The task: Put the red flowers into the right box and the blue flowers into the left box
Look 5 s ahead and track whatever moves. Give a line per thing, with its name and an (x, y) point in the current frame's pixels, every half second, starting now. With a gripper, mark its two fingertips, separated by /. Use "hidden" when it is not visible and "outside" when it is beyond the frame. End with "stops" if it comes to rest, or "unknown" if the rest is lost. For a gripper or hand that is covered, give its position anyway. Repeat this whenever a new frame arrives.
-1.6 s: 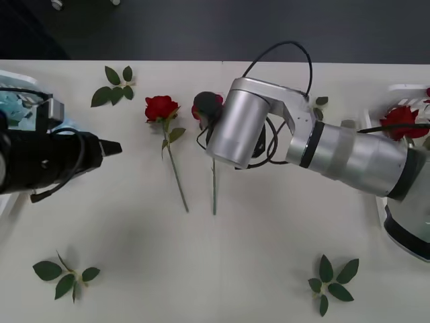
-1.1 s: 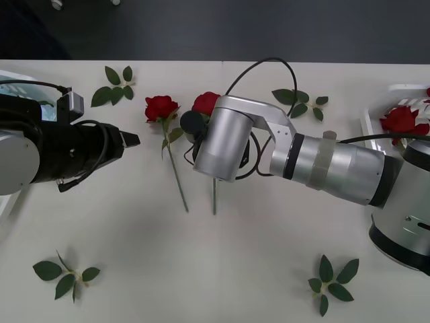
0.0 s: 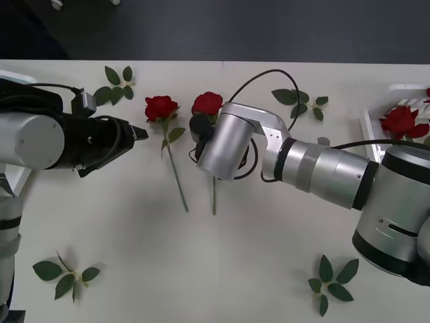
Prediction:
red rose: (210, 147) (256, 133) (301, 118) (346, 104) hidden hidden hidden (417, 159) stops
red rose: (168, 147) (168, 147) (168, 147) (168, 147) (168, 147) (170, 141) (175, 127) (179, 114) (175, 104) (156, 94) (141, 87)
robot's left gripper: (144, 135)/(113, 155) (152, 138)/(122, 156) (165, 141)/(133, 155) (184, 139)/(152, 151) (194, 142)/(165, 151) (180, 150)/(174, 152) (179, 146)/(179, 146) (179, 122)/(179, 122) (183, 123)/(183, 123) (190, 124)/(189, 123) (171, 126)/(171, 125)
robot's right gripper: (207, 155)/(229, 158) (215, 155)/(222, 156) (250, 137)/(251, 137) (351, 113)/(351, 113) outside outside outside outside (356, 113)/(383, 106) (250, 171)/(270, 157) (213, 221)/(231, 198)

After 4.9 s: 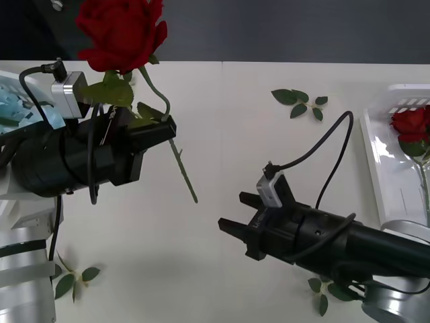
red rose: (140, 86) (145, 88) (151, 90) (160, 93) (171, 95) (179, 96) (182, 92) (223, 71) (282, 44) hidden hidden
robot's left gripper: (171, 126)/(171, 125) (178, 130)/(179, 129) (181, 132)/(181, 131) (182, 132)/(182, 131) (186, 131)/(186, 131) (196, 137)/(196, 136) (192, 124)/(189, 107) (195, 127)/(187, 93) (169, 138)/(161, 103) (81, 156)/(76, 114) (44, 171)/(44, 125)
robot's right gripper: (219, 220)/(237, 198) (180, 203)/(199, 180) (173, 194)/(192, 171) (179, 191)/(198, 169) (170, 169)/(192, 147) (184, 164)/(184, 164) (182, 162)/(183, 162) (212, 145)/(212, 145) (320, 98)/(320, 97) outside outside

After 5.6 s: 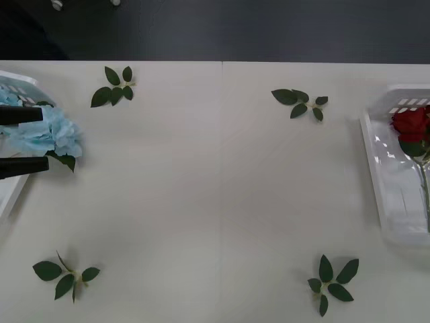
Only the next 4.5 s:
robot's left gripper: (46, 160)/(41, 116) (29, 170)/(23, 127) (21, 177)/(17, 134) (32, 184)/(29, 142) stops
robot's right gripper: outside outside outside outside (406, 143)/outside (346, 166)/(370, 149) (334, 184)/(339, 154) (321, 220)/(327, 189) (334, 185)/(341, 152) (338, 174)/(346, 142)

